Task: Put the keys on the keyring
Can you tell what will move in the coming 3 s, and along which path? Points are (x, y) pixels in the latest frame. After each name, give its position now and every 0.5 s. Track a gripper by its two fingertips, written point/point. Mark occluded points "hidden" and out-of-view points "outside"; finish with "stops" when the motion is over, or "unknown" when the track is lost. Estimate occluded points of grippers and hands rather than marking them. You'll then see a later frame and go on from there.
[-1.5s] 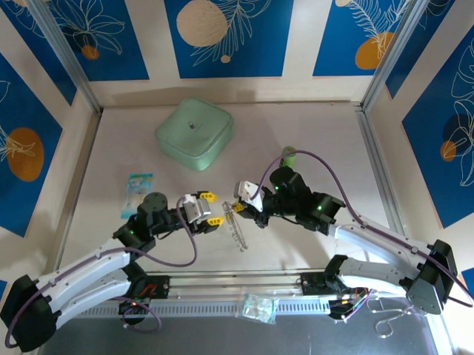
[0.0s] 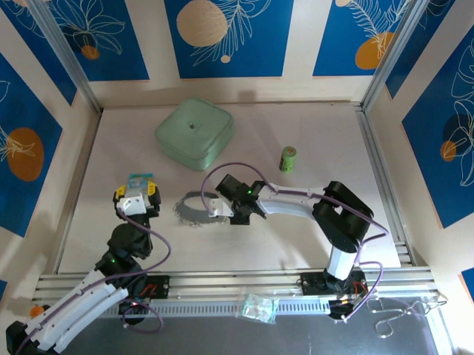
metal plate with keyrings: (199, 209) (221, 205) (232, 207) (235, 207) stops
robot's left gripper: (126, 186)/(148, 183) (127, 186)/(149, 183) (129, 186)/(152, 183) (128, 185)/(159, 184) (123, 186)/(153, 183) (130, 184)/(157, 182) (140, 174)/(166, 175)
robot's right gripper: (235, 213)/(235, 212) (246, 211)/(246, 210) (263, 210)/(263, 210) (270, 204)/(273, 195) (299, 183)/(310, 180) (302, 173)/(311, 171) (304, 164)/(314, 163)

